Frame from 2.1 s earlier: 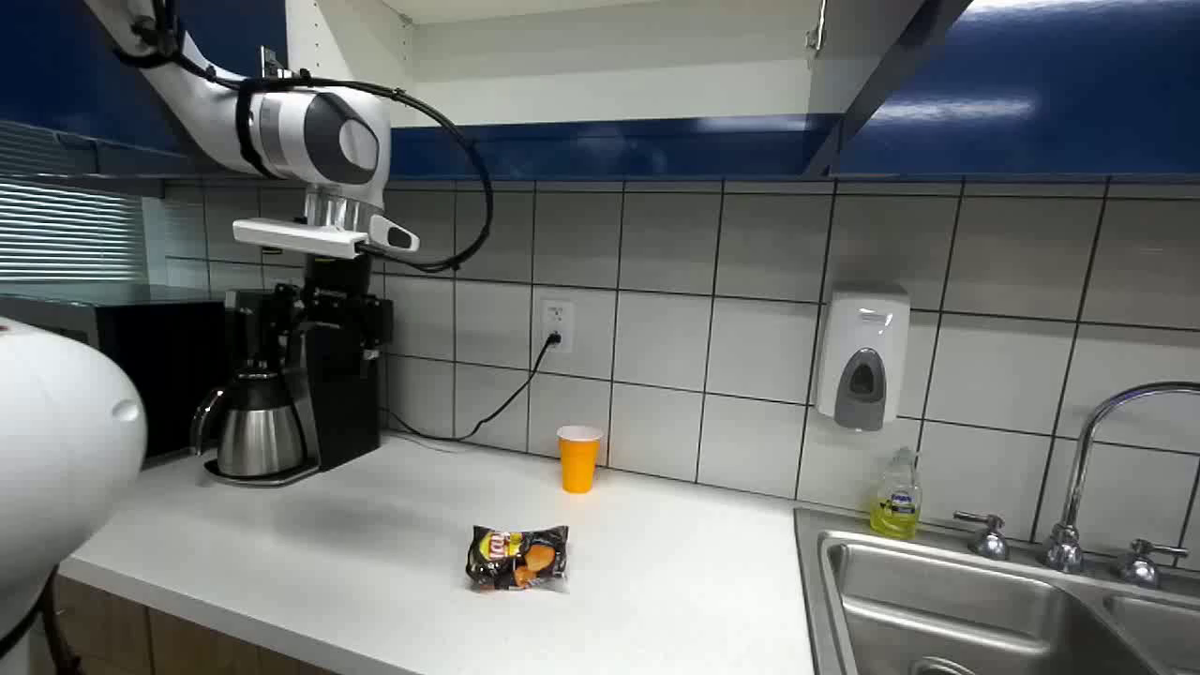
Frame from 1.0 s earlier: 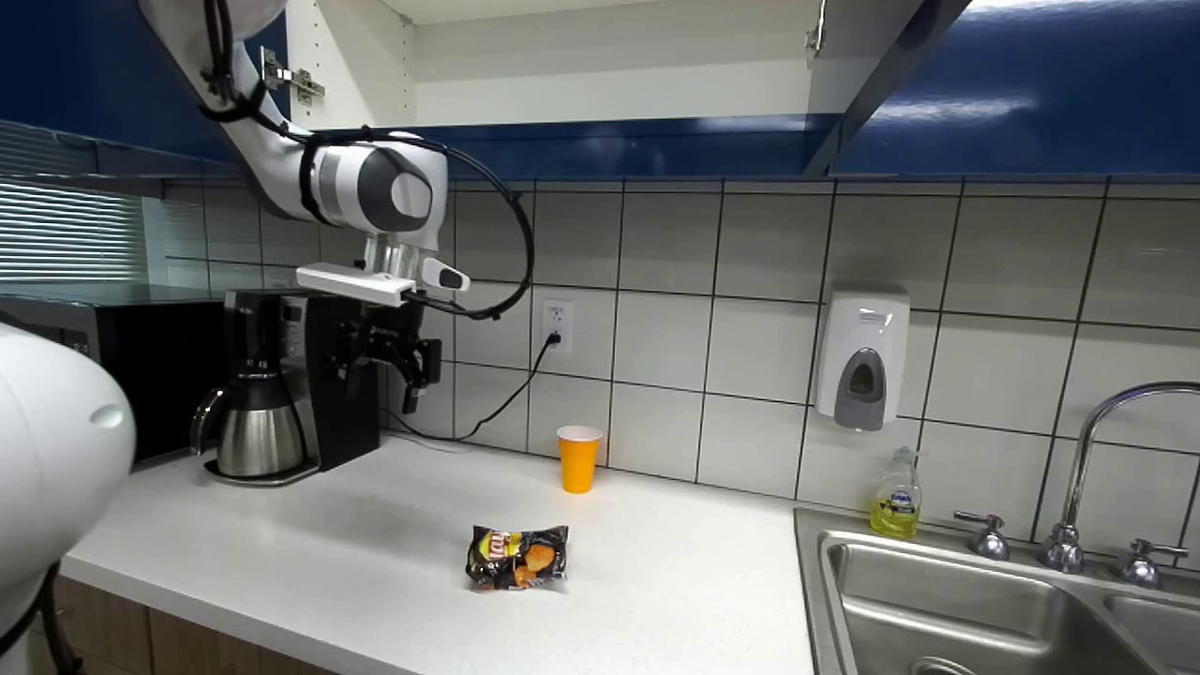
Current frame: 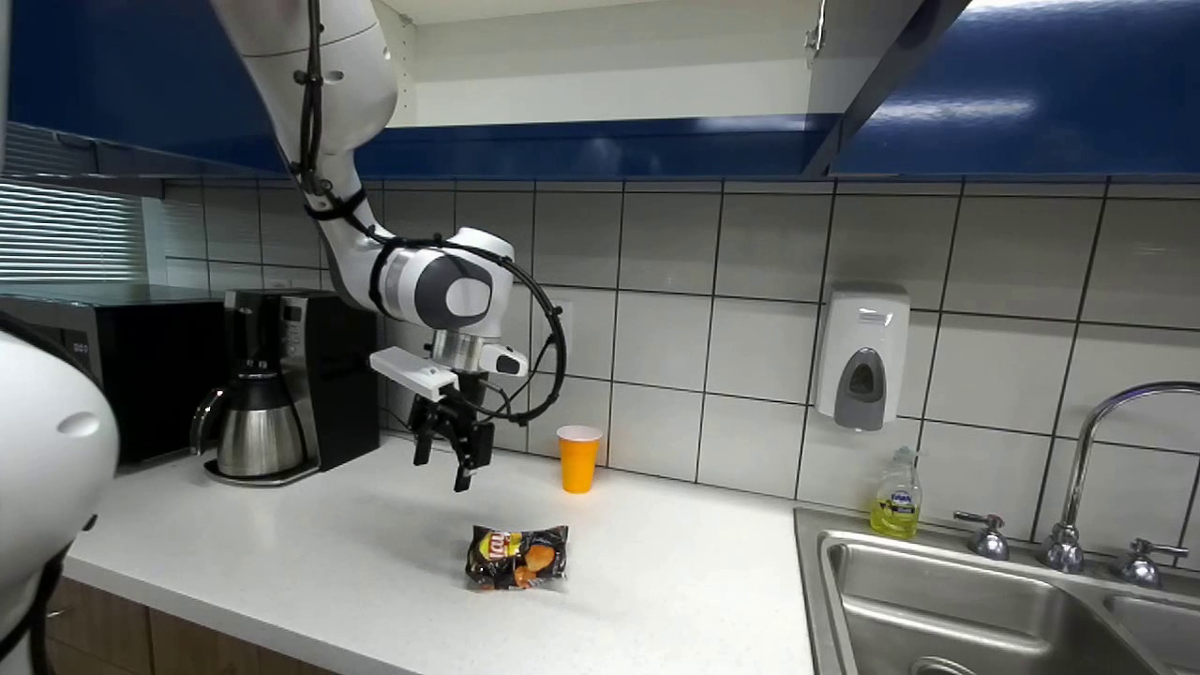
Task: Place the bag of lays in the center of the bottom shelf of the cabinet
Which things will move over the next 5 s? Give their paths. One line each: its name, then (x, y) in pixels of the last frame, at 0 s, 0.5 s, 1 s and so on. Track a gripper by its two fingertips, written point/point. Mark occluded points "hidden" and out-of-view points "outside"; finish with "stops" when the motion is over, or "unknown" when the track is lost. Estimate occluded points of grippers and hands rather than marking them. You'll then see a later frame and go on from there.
gripper: (462, 489)/(421, 466) (484, 514)/(453, 487) (500, 525)/(479, 495) (509, 538)/(497, 505) (503, 549)/(498, 515) (505, 553)/(502, 519) (518, 553)/(515, 520) (520, 551)/(516, 519) (524, 548)/(520, 517) (522, 547)/(518, 525) (520, 539)/(519, 534)

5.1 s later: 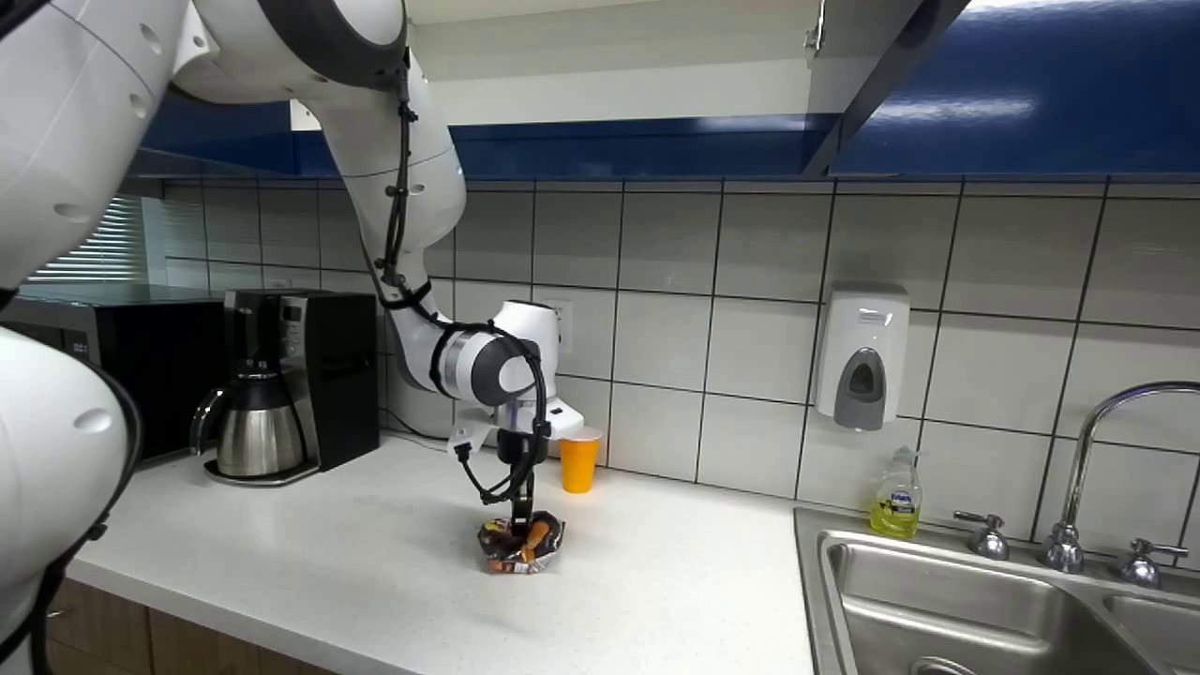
black Lay's chip bag: (521, 542) (515, 535) (500, 522) (478, 506) (445, 494) (409, 481) (376, 432) (361, 327) (370, 204) (391, 117) (418, 90)
gripper: (520, 535)/(519, 533) (514, 527)/(514, 526) (497, 511)/(497, 510) (480, 494)/(480, 494) (449, 484)/(448, 484) (402, 474)/(402, 473) (369, 437)/(368, 437) (356, 318)/(355, 318) (360, 194)/(359, 194) (380, 103)/(379, 104) (407, 63)/(406, 63)

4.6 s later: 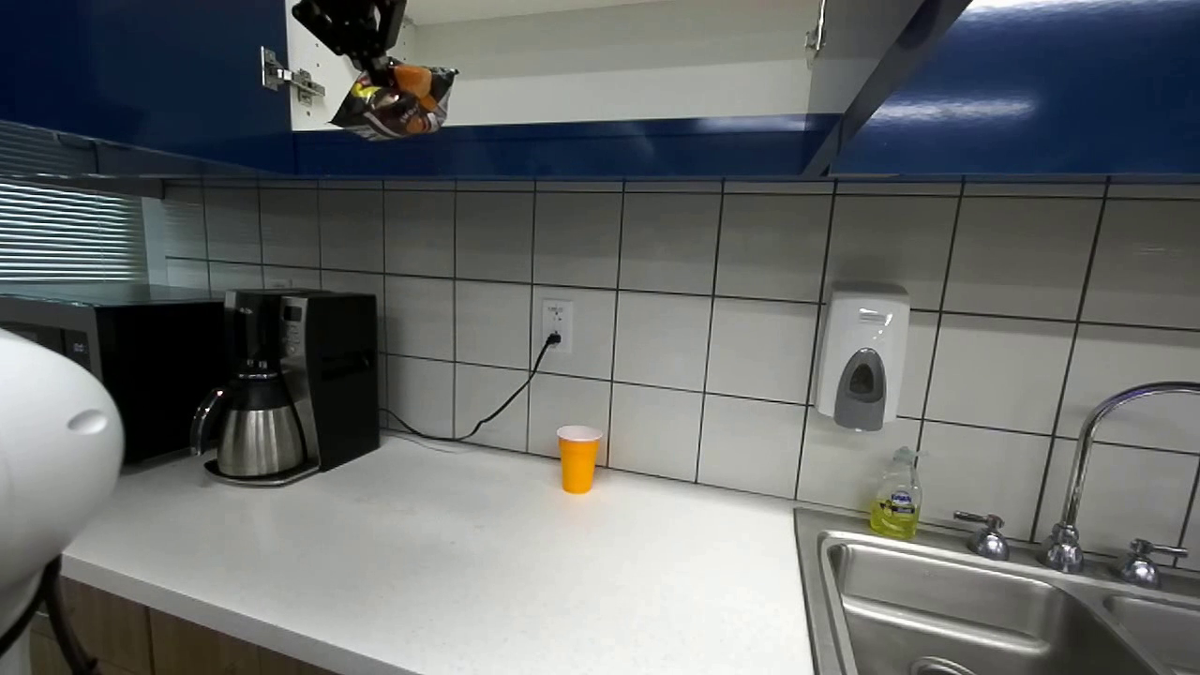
black Lay's chip bag: (396, 101) (423, 87) (450, 73) (483, 81) (504, 88) (515, 102) (521, 111) stops
gripper: (386, 92)/(385, 92) (410, 58)/(409, 58) (434, 50)/(433, 51) (474, 77)/(474, 77) (495, 84)/(495, 84) (505, 98)/(504, 98) (515, 115)/(508, 116) (526, 102)/(494, 106) (522, 84)/(479, 86) (503, 65)/(456, 67) (480, 67)/(428, 76)

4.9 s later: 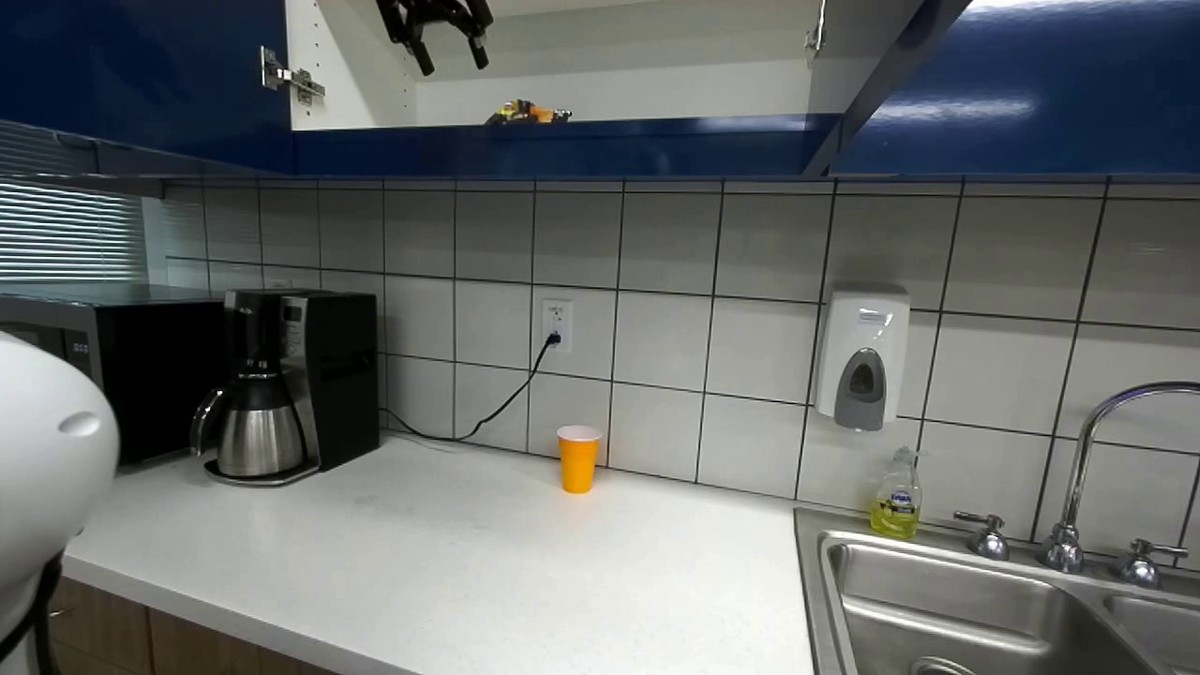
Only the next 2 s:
gripper: (484, 66)/(432, 74) (449, 83)/(389, 90) (423, 150)/(360, 154) (395, 242)/(330, 241) (380, 316)/(314, 312)

